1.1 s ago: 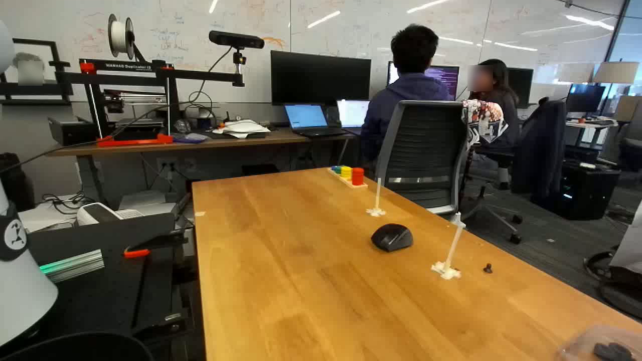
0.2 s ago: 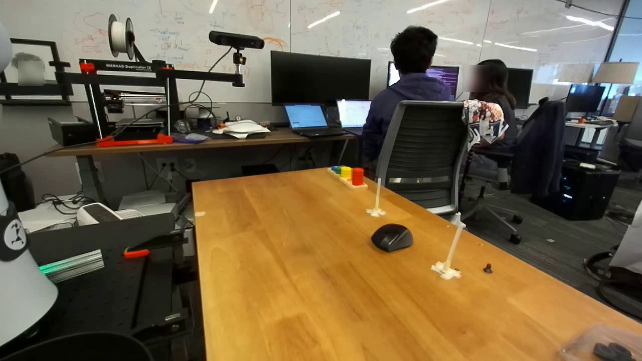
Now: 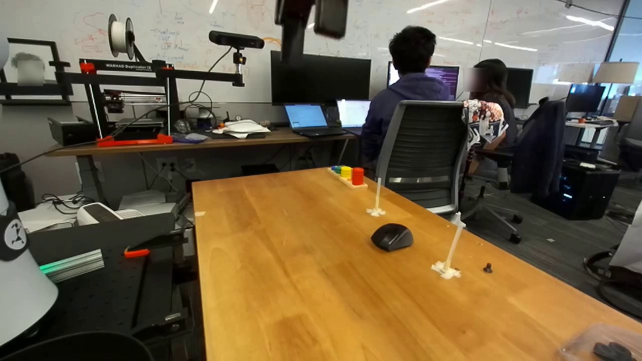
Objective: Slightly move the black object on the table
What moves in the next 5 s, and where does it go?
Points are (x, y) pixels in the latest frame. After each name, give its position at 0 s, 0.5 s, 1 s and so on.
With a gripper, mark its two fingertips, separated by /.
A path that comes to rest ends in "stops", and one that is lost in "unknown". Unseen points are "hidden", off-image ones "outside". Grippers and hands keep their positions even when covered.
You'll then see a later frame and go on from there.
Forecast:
gripper: (329, 32)/(292, 64) (378, 156)/(341, 154) (392, 196)/(375, 192) (389, 216)/(388, 216) (388, 233)/(387, 232) (391, 237)/(390, 237) (392, 236)/(391, 235) (391, 222)/(391, 222) (383, 182)/(382, 182) (359, 145)/(358, 145) (357, 115)/(345, 113)

